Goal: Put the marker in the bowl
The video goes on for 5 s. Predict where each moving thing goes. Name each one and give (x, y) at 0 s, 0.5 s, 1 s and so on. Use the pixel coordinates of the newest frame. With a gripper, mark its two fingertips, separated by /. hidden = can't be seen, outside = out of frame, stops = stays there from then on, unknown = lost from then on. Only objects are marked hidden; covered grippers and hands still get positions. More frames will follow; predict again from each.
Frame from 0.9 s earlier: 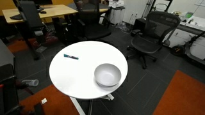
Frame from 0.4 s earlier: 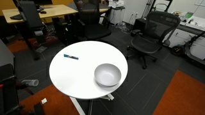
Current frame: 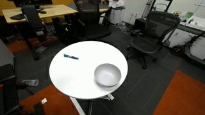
gripper: (44, 41)/(39, 34) (46, 42)/(47, 35) (52, 44)/(55, 36) (57, 49)/(61, 40) (60, 50)/(63, 43) (63, 52)/(65, 45) (64, 55)/(67, 48) (66, 55)/(69, 48) (70, 57)/(72, 50) (71, 58)/(74, 52) (72, 59)/(74, 56)

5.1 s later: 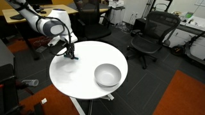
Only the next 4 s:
teal marker: (71, 57) (72, 57) (78, 52) (87, 49) (97, 50) (103, 56) (106, 63) (107, 72) (107, 79)
gripper: (73, 59)/(73, 56) (73, 58)/(74, 56) (80, 53)/(80, 51) (88, 49)/(88, 47) (101, 50)/(101, 48) (107, 57)/(106, 55) (110, 65)/(109, 63) (111, 70)/(111, 65) (114, 68)/(112, 58)

